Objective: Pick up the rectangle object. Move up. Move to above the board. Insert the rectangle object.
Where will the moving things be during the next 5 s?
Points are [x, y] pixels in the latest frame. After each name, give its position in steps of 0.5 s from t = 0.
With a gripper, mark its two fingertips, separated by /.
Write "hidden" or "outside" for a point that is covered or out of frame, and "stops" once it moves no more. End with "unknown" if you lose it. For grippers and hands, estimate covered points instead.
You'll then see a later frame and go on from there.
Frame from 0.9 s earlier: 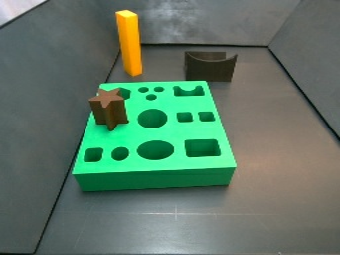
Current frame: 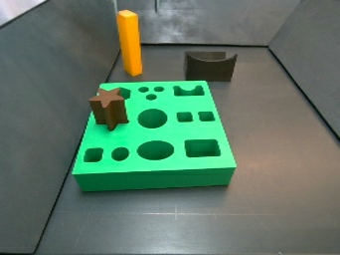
orange rectangular block: [130, 43] [130, 43] [134, 41] [133, 40] [129, 33] [118, 20] [111, 10] [120, 7] [142, 8] [165, 13] [180, 28]
gripper: [157, 12]/[122, 14] [151, 27]/[119, 32] [142, 27]/[127, 29] [140, 29]/[125, 31] [138, 17]/[123, 19] outside/[113, 0] outside outside outside outside outside

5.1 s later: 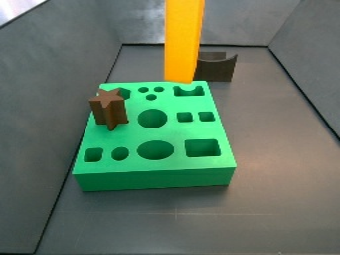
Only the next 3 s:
orange rectangular block: [183, 31] [183, 43] [183, 51] [187, 60] [195, 92] [210, 101] [219, 108]
gripper: outside outside [194, 23]/[170, 13] [189, 42]/[177, 30] [193, 79]/[186, 64] [209, 92]/[203, 76] [219, 102]/[212, 86]

